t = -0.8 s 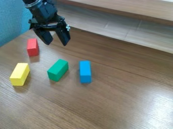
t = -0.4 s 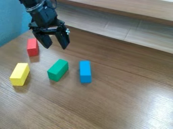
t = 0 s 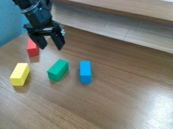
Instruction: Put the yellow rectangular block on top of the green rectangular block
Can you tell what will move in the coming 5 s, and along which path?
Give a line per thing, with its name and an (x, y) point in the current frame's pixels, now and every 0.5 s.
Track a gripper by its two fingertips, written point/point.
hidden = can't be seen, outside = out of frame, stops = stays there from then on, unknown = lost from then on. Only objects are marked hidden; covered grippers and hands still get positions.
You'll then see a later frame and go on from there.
yellow rectangular block: (20, 74) (20, 74) (20, 74) (20, 74) (20, 74) (19, 75) (17, 75) (24, 69) (42, 59) (56, 57) (60, 61)
black robot gripper: (43, 49)/(59, 50) (21, 59)/(39, 60) (7, 67)/(26, 67) (5, 72)/(25, 72) (6, 75)/(26, 74) (5, 77)/(25, 77) (6, 79)/(23, 79) (14, 73)/(31, 73) (32, 61)/(48, 64) (45, 59)/(60, 63) (49, 62)/(64, 67)

